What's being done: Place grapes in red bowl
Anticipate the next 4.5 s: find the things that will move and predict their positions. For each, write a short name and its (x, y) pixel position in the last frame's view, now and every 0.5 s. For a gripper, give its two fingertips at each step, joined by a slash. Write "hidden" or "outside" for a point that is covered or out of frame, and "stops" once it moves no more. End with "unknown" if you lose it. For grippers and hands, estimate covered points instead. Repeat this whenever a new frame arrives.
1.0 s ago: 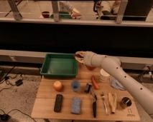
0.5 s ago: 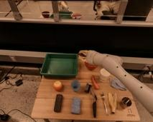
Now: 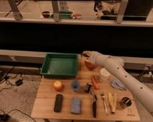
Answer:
dark purple grapes: (86, 55) (86, 53) (88, 53) (89, 53) (89, 53) (88, 56) (88, 62) stops
robot's right gripper: (83, 54)/(84, 53) (84, 51)/(84, 51) (86, 51)/(86, 50) (86, 51)/(87, 50) (86, 53)/(87, 48) (85, 57)/(88, 44) stops

